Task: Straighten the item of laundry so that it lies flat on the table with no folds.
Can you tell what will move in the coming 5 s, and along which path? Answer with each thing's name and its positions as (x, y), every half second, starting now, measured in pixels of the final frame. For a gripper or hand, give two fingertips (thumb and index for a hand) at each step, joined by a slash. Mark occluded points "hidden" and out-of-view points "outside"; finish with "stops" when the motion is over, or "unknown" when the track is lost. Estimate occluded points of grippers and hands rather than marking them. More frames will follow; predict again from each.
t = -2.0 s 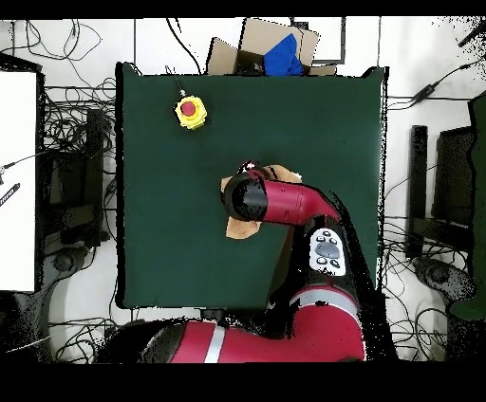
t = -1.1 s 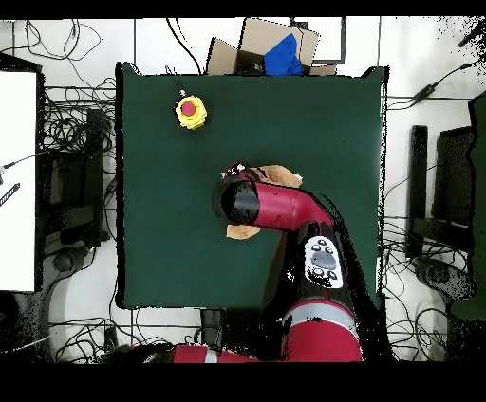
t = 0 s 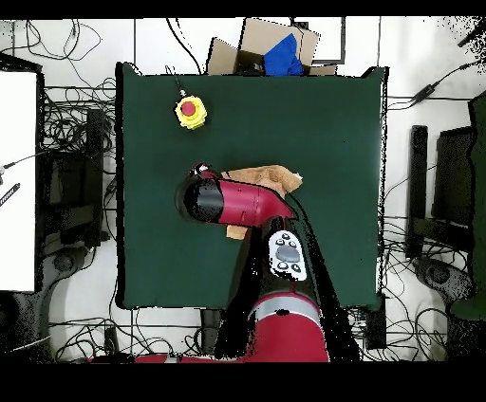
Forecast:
human hand: outside outside outside outside (27, 29)/(24, 36) (36, 58)/(35, 71) (35, 55)/(33, 70) outside outside outside outside
gripper: (208, 170)/(220, 179) (210, 171)/(222, 180) (228, 165)/(240, 176) (238, 166)/(250, 176) (253, 164)/(265, 174) (272, 161)/(284, 171) (280, 161)/(292, 171) (282, 167)/(293, 177) (278, 167)/(288, 176) (270, 161)/(280, 171) (263, 158)/(265, 160)

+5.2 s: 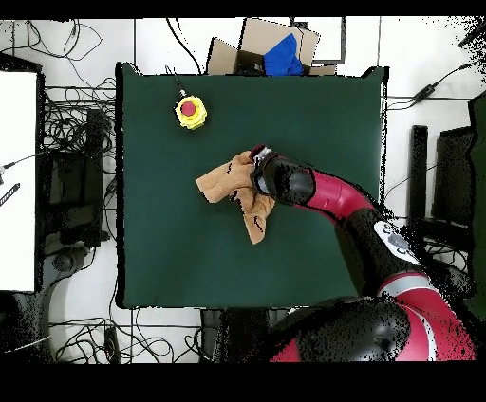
tan towel: (247, 186) (241, 184) (236, 182) stops
yellow emergency stop button: (190, 112) (190, 111) (179, 101) (129, 87) (12, 87) (3, 118) (2, 123) stops
human hand: outside (161, 43)/(157, 54) (178, 62)/(172, 70) (140, 70)/(127, 71) (34, 76)/(16, 71) (14, 93)/(3, 91) (20, 72)/(8, 79) outside outside outside outside
gripper: (259, 155)/(259, 155) (245, 145)/(245, 145) (231, 142)/(231, 142) (221, 142)/(221, 142) (213, 142)/(213, 142) (200, 146)/(200, 146) (205, 154)/(205, 154) (223, 158)/(223, 158) (237, 159)/(237, 159) (242, 163)/(242, 163) (243, 170)/(243, 170)

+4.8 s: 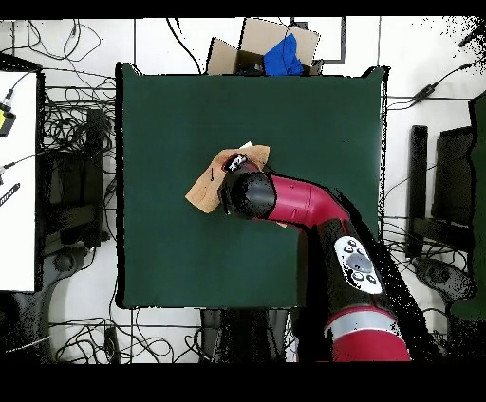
tan towel: (233, 181) (233, 181) (232, 180) (232, 178) (231, 177) (230, 177) (226, 175) (220, 175) stops
gripper: (244, 166)/(244, 166) (239, 176)/(239, 176) (236, 177)/(236, 177) (234, 175)/(234, 175) (233, 175)/(233, 175) (233, 174)/(233, 174) (226, 172)/(226, 172) (217, 177)/(217, 177) (210, 189)/(210, 189) (183, 215)/(183, 215) (195, 212)/(195, 212)

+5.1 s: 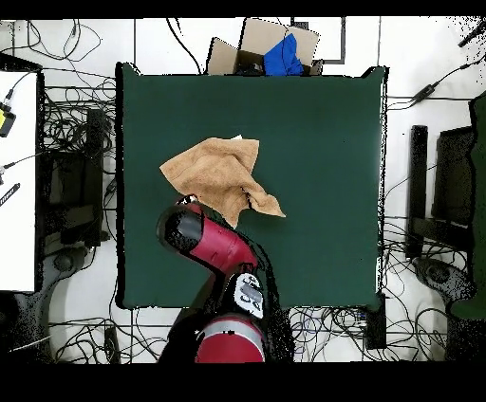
gripper: (199, 210)/(199, 210) (218, 189)/(218, 189) (227, 158)/(227, 158) (229, 128)/(229, 128) (234, 110)/(234, 110) (237, 93)/(237, 93) (246, 80)/(257, 93) (269, 82)/(280, 96) (278, 78)/(288, 93) (259, 80)/(270, 93) (237, 87)/(248, 100)

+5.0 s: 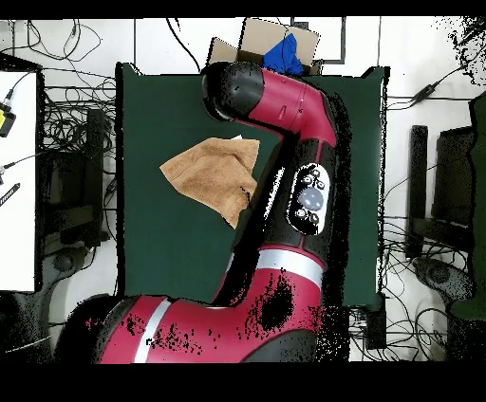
gripper: (236, 87)/(248, 100) (231, 89)/(243, 102) (235, 90)/(247, 103) (239, 96)/(250, 109) (239, 111)/(250, 122) (241, 123)/(250, 135) (246, 127)/(255, 139) (247, 127)/(255, 138) (239, 131)/(248, 143) (234, 134)/(243, 145) (234, 135)/(241, 144)

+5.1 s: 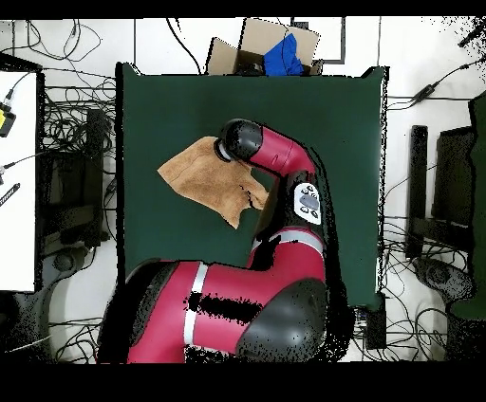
tan towel: (219, 177) (220, 174) (222, 158) (224, 139) (225, 133) stops
gripper: (237, 138)/(239, 140) (239, 132)/(239, 132) (240, 112)/(240, 112) (242, 85)/(242, 85) (237, 79)/(245, 87) (237, 89)/(247, 100) (239, 91)/(249, 103) (241, 85)/(252, 98) (246, 86)/(257, 99) (250, 102)/(259, 115) (250, 123)/(259, 135)

